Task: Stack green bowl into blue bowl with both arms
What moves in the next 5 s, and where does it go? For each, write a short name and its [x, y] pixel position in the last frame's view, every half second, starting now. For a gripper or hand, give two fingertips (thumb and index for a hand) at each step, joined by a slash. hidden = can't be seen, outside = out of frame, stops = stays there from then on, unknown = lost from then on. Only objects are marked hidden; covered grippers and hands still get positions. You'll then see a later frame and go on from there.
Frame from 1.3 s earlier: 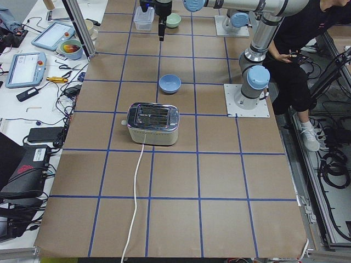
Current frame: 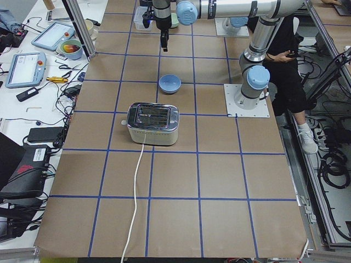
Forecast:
blue bowl: [170, 84] [170, 84] [170, 84] [170, 84] [166, 80] [163, 73] [162, 65] [161, 56] stops
green bowl: [172, 20] [172, 20] [172, 20] [172, 20] [172, 20] hidden hidden hidden hidden hidden [161, 32]
left gripper: [165, 51]/[165, 48] [167, 64]/[167, 60] [169, 76]/[169, 72] [170, 82]/[170, 78] [166, 75]/[166, 73] [163, 67]/[163, 65] [163, 59]/[163, 57] [162, 51]/[162, 49] [160, 49]/[160, 47] [157, 49]/[157, 46] [155, 48]/[155, 45]
right gripper: outside outside [169, 12]/[169, 9] [171, 17]/[171, 14] [172, 19]/[172, 16] [171, 18]/[171, 16] [169, 16]/[169, 14] [167, 14]/[167, 12] [165, 17]/[165, 15] [163, 23]/[163, 21] [162, 29]/[162, 26]
human hand on the left: [290, 52]/[295, 58] [289, 53]/[294, 59] [289, 54]/[293, 60] [294, 57]/[294, 63] [292, 57]/[292, 63] [290, 57]/[290, 63] [289, 56]/[289, 63] [287, 56]/[287, 63] stops

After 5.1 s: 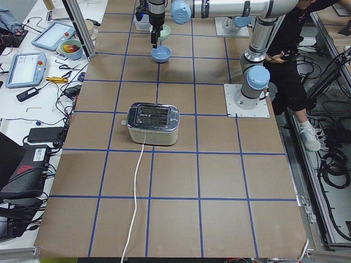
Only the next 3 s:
green bowl: [161, 32] [161, 40] [161, 47] [161, 50] stops
left gripper: [154, 48]/[154, 45] [155, 46]/[155, 43] [156, 44]/[156, 41] [158, 43]/[158, 40] [160, 44]/[160, 41] stops
right gripper: [161, 30]/[161, 27] [162, 37]/[162, 34] [163, 44]/[163, 41] [163, 42]/[163, 39] [162, 36]/[162, 33] [162, 32]/[162, 29] [162, 32]/[162, 29]
human hand on the left: [283, 54]/[286, 61] [287, 61]/[290, 67] [291, 67]/[293, 74] [294, 65]/[296, 72] [299, 59]/[298, 67] [301, 56]/[300, 64] [302, 60]/[302, 65]

